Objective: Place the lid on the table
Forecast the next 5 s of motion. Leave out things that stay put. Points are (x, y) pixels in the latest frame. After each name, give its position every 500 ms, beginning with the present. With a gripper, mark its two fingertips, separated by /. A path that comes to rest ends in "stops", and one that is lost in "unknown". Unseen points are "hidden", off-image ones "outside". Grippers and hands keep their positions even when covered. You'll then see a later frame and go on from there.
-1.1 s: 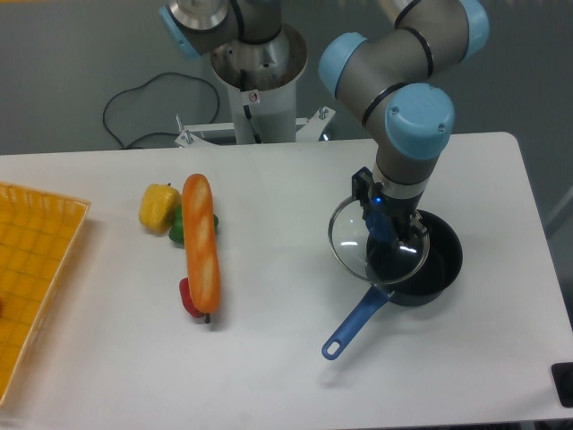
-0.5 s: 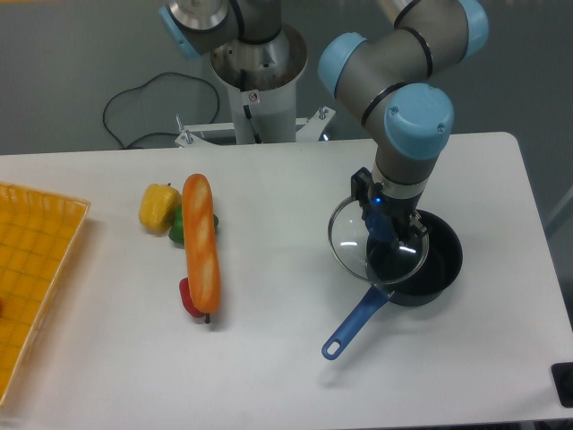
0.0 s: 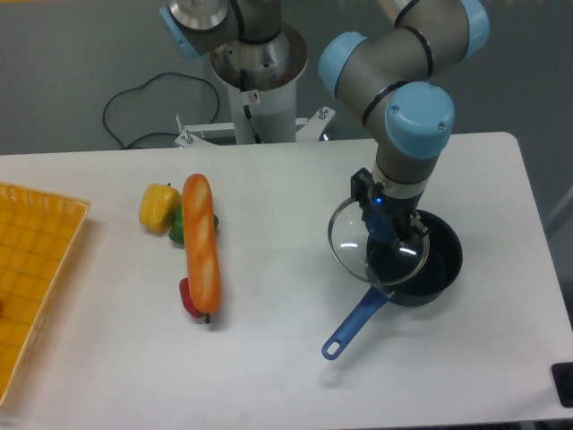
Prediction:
glass lid with blue knob: (379, 239) (370, 242) (358, 245) (334, 252) (311, 264) (297, 276) (288, 285) (287, 289) (286, 293) (286, 297) (285, 299)
gripper: (394, 242)/(369, 220) (392, 242)/(367, 220) (374, 246)/(349, 224) (349, 252)/(323, 232) (322, 266)/(295, 247) (309, 277)/(283, 259) (304, 287)/(278, 270) (301, 290)/(275, 274) (299, 295)/(274, 278) (299, 300)/(274, 284) (299, 302)/(273, 286)

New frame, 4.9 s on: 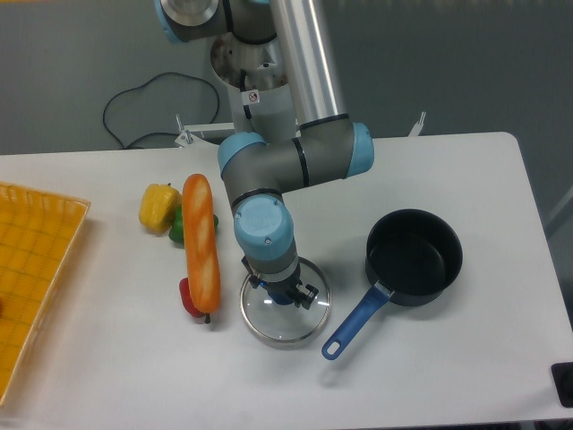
gripper: (299, 302)/(273, 285) (298, 302)/(273, 286) (299, 303)/(273, 287) (298, 303)/(273, 287) (299, 303)/(273, 287) (299, 304)/(272, 286) (302, 303)/(274, 286) (306, 305)/(270, 282) (308, 306)/(270, 282) (311, 307)/(271, 283) (332, 299)/(288, 276)

